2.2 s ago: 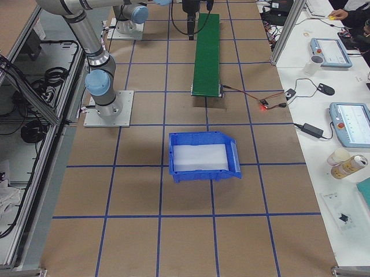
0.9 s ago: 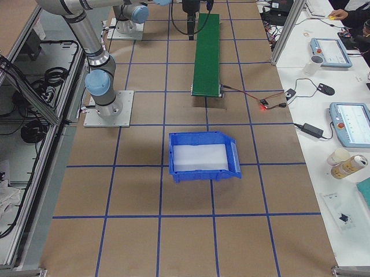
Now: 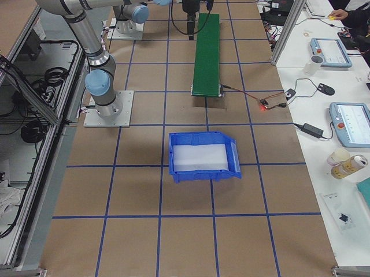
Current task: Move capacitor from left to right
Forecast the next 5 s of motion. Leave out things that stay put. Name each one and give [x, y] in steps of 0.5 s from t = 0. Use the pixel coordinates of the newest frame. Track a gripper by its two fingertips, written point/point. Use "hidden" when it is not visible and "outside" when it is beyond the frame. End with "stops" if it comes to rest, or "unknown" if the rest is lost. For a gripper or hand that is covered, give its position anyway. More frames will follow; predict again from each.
small dark capacitor: hidden hidden hidden hidden [213, 11] [212, 14] [211, 18] [211, 22] [212, 26] hidden hidden
robot's left gripper: outside outside outside outside [213, 8]/[213, 10] [210, 17]/[210, 19] [211, 20]/[211, 22] [211, 21]/[211, 24] [207, 17]/[208, 22] [200, 1]/[201, 8] outside
robot's right gripper: [193, 29]/[191, 40] [193, 29]/[191, 40] [193, 29]/[191, 40] [193, 29]/[191, 40] [193, 29]/[191, 40] [193, 29]/[191, 40] [193, 29]/[191, 40] [193, 29]/[191, 40] [194, 30]/[193, 40] [208, 43]/[207, 54] [212, 60]/[212, 71]

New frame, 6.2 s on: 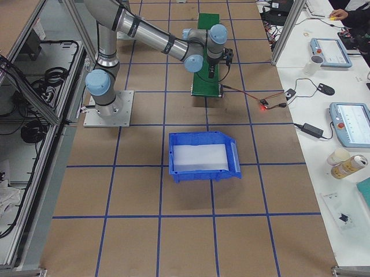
small dark capacitor: hidden hidden hidden hidden hidden hidden hidden [211, 75] [211, 78] [211, 88] [209, 120]
robot's right gripper: [211, 64]/[210, 77] [211, 66]/[211, 79] [210, 67]/[210, 80] [210, 65]/[210, 78] [210, 63]/[210, 75] [210, 60]/[209, 73] [210, 63]/[209, 75] [210, 67]/[209, 78] [208, 76]/[208, 81] [210, 85]/[211, 89] [208, 117]/[210, 122]

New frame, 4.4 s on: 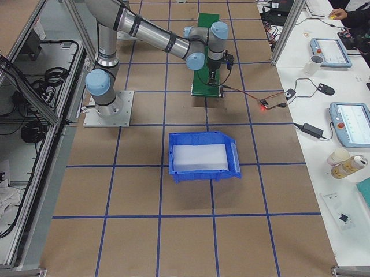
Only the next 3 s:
small dark capacitor: [212, 81] [209, 113] [207, 144] [207, 159] [207, 163] stops
robot's right gripper: [210, 81]/[210, 85] [210, 108]/[212, 113] [201, 141]/[203, 147] [204, 151]/[208, 161] [203, 119]/[211, 134] [203, 69]/[208, 82] [198, 42]/[200, 53]

